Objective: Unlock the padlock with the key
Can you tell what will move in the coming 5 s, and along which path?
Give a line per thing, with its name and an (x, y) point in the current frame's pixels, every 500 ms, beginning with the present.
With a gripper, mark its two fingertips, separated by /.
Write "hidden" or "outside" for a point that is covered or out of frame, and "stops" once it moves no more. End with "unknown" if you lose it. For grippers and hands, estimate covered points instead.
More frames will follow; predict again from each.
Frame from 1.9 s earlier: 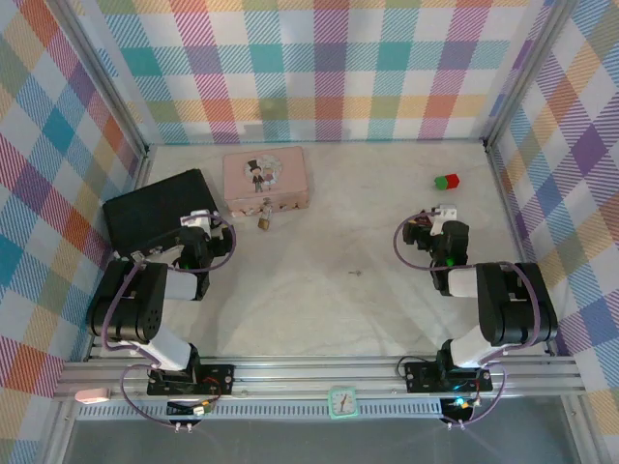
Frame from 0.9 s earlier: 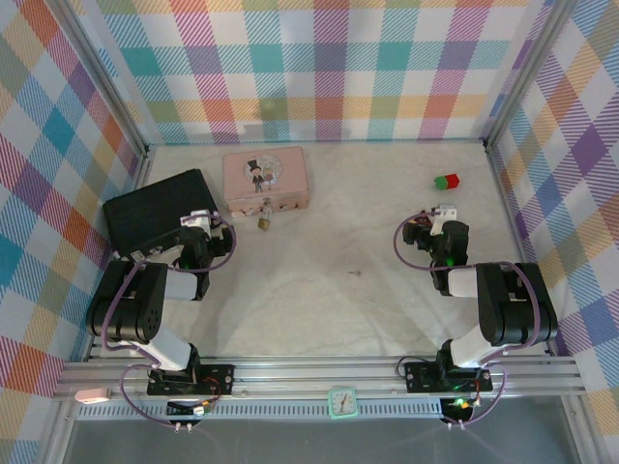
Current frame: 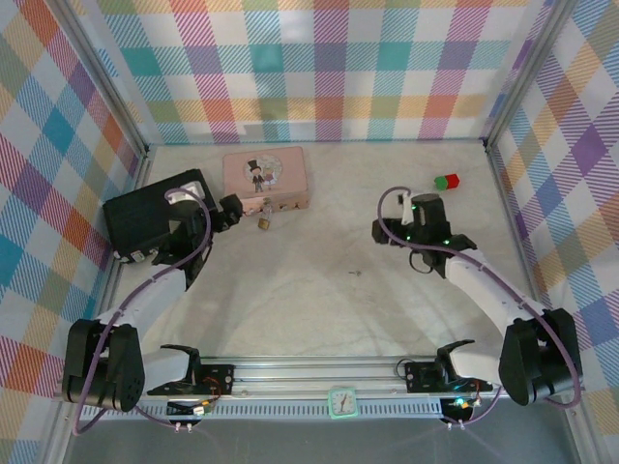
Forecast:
small silver key: (355, 273) hidden hidden hidden (348, 244) (345, 239) (344, 235) (342, 230) stops
robot's left gripper: (204, 210)/(233, 198) (259, 236)/(286, 225) (255, 235)/(282, 222) (242, 229)/(269, 215) (293, 230)/(311, 221) (336, 230)/(344, 227) (341, 230)/(341, 230) (336, 228)/(336, 228) (334, 223)/(334, 223) stops
robot's right gripper: (378, 226)/(403, 226) (348, 272)/(362, 272) (351, 273)/(361, 275) (358, 272)/(358, 272) (353, 249)/(353, 249) (348, 239)/(348, 239) (347, 238)/(347, 238) (350, 226)/(368, 235) (346, 220)/(351, 219) (342, 225)/(347, 224) (343, 228)/(344, 227)

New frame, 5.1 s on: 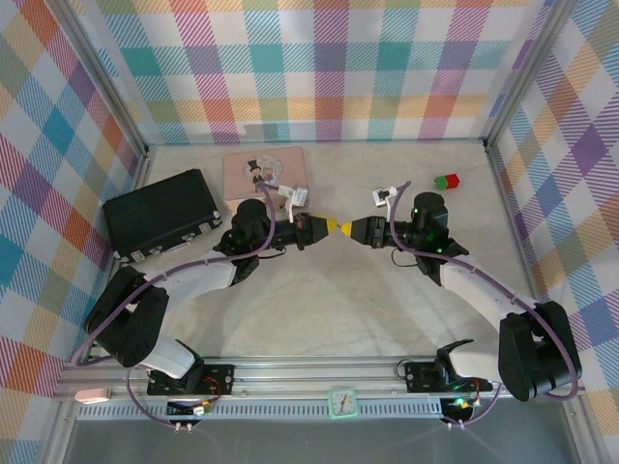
small silver key: (340, 226) (340, 225) (339, 225) (340, 231) (341, 235) (341, 234) (341, 234) (343, 237) (341, 247) (330, 248) (328, 232)
pink tin box: (266, 180) (266, 180) (266, 180) (266, 180) (266, 180) (265, 178) (264, 177) (262, 176) (265, 175) (292, 175) (298, 178)
robot's left gripper: (336, 222)/(336, 222) (335, 220)/(336, 220) (313, 206)/(325, 209) (263, 217)/(285, 212) (256, 219)/(273, 215) (262, 217)/(276, 215) (262, 219)/(274, 216) (275, 215)/(277, 215) (289, 210)/(290, 209) (317, 215)/(318, 214) (323, 219)/(324, 217)
robot's right gripper: (343, 228)/(344, 227) (343, 229)/(344, 228) (344, 230)/(344, 230) (341, 237)/(341, 237) (344, 239)/(344, 239) (344, 239)/(344, 239) (344, 239)/(344, 239) (345, 240)/(345, 240) (342, 253)/(342, 253) (333, 252)/(333, 252) (330, 238)/(330, 238)

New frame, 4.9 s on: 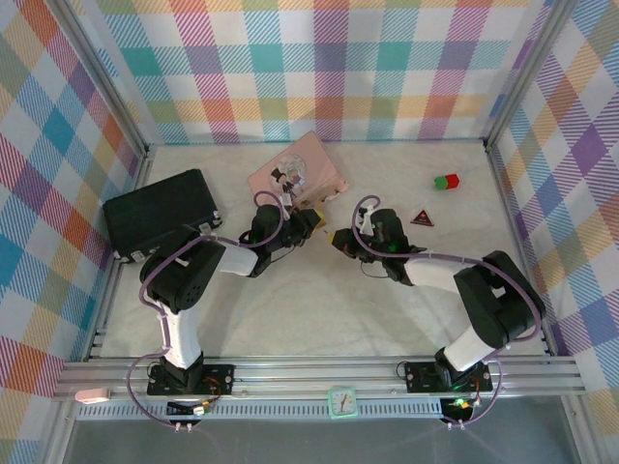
small silver key: (329, 233) (326, 230) (325, 226) (323, 230) (321, 224) (320, 224) (319, 223) (328, 224) stops
pink tin box: (298, 178) (299, 178) (298, 178) (296, 178) (294, 176) (295, 178) (297, 180) (309, 187) stops
robot's right gripper: (331, 239)/(331, 239) (328, 236)/(328, 236) (326, 234)/(326, 234) (324, 232)/(324, 232) (322, 230)/(322, 231) (320, 230)/(320, 230) (319, 228)/(319, 228) (327, 225)/(331, 233) (333, 229)/(338, 236) (331, 229)/(333, 231) (329, 228)/(329, 228)

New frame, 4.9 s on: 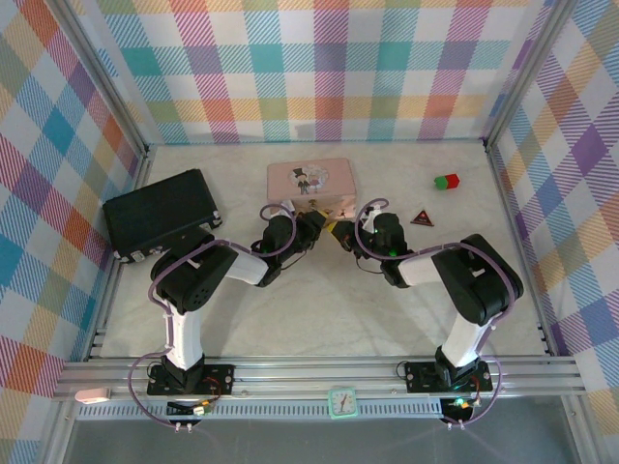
small silver key: (329, 225) (329, 222) (330, 209) (328, 214) (327, 230) (324, 247) (322, 252) hidden hidden hidden hidden
brass padlock: (321, 216) (321, 213) (320, 200) (319, 206) (318, 221) (316, 236) (315, 240) hidden hidden hidden hidden
robot's left gripper: (326, 218)/(327, 216) (325, 216)/(326, 214) (327, 202)/(327, 201) (324, 203)/(325, 201) (326, 229)/(327, 228) (320, 242)/(324, 238) (297, 253)/(308, 243) (255, 238)/(268, 224) (248, 233)/(261, 219) stops
robot's right gripper: (329, 228)/(330, 228) (328, 226)/(328, 226) (332, 211)/(332, 211) (328, 214)/(328, 214) (333, 233)/(334, 243) (345, 243)/(355, 251) (334, 243)/(350, 245) (298, 250)/(315, 244) (304, 250)/(316, 242) (310, 248)/(319, 241) (316, 243)/(325, 234)

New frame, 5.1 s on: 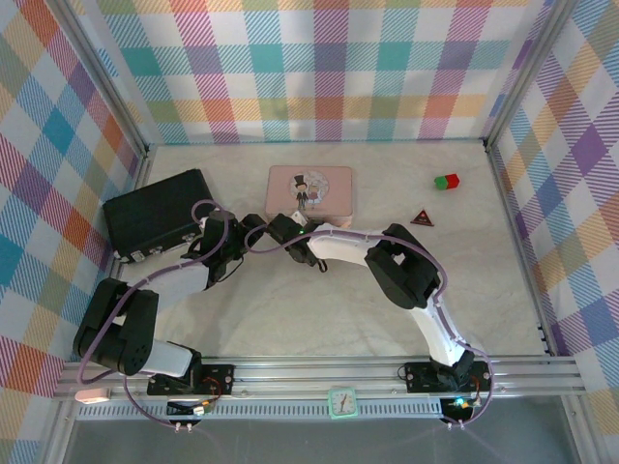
robot's left gripper: (247, 236)/(260, 222) (244, 235)/(256, 221) (248, 231)/(259, 218) (251, 233)/(263, 220) (281, 242)/(291, 236) (294, 245)/(306, 241) (295, 241)/(312, 246) (298, 250)/(311, 258) (304, 248)/(310, 252) (303, 245)/(309, 248) (293, 239)/(297, 239)
robot's right gripper: (317, 242)/(325, 233) (319, 233)/(320, 231) (303, 242)/(304, 242) (302, 250)/(312, 245) (311, 233)/(329, 229) (334, 218)/(355, 218) (333, 217)/(354, 218) (334, 215)/(356, 216) stops

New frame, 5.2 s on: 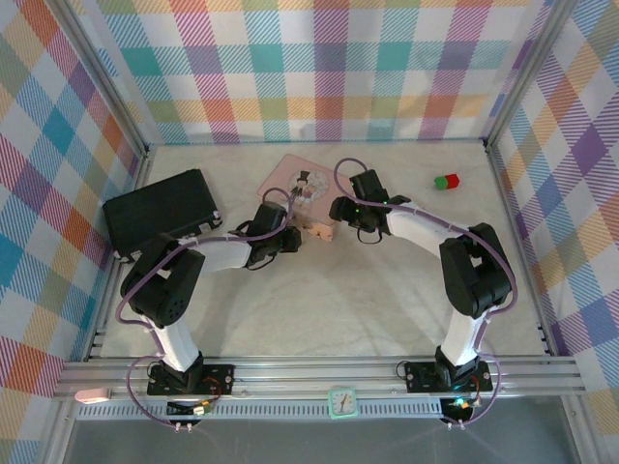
small silver key: hidden hidden hidden hidden (327, 295) (333, 310) stops
brass padlock: hidden hidden (289, 220) (286, 228) (323, 282) (330, 297) stops
robot's left gripper: (293, 237)/(297, 237) (295, 231)/(296, 230) (288, 221)/(289, 220) (284, 231)/(285, 230) (321, 283)/(322, 284) (330, 300)/(331, 300) (325, 299)/(333, 300) (300, 260)/(318, 263) (213, 212)/(241, 206) (182, 232)/(210, 225) (183, 236)/(210, 229)
robot's right gripper: (337, 212)/(357, 219) (339, 211)/(357, 219) (338, 210)/(357, 217) (338, 204)/(359, 209) (350, 231)/(381, 236) (353, 228)/(385, 234) (355, 227)/(387, 232) (371, 223)/(404, 227) (417, 225)/(450, 231) (415, 225)/(447, 229) (414, 222)/(446, 225)

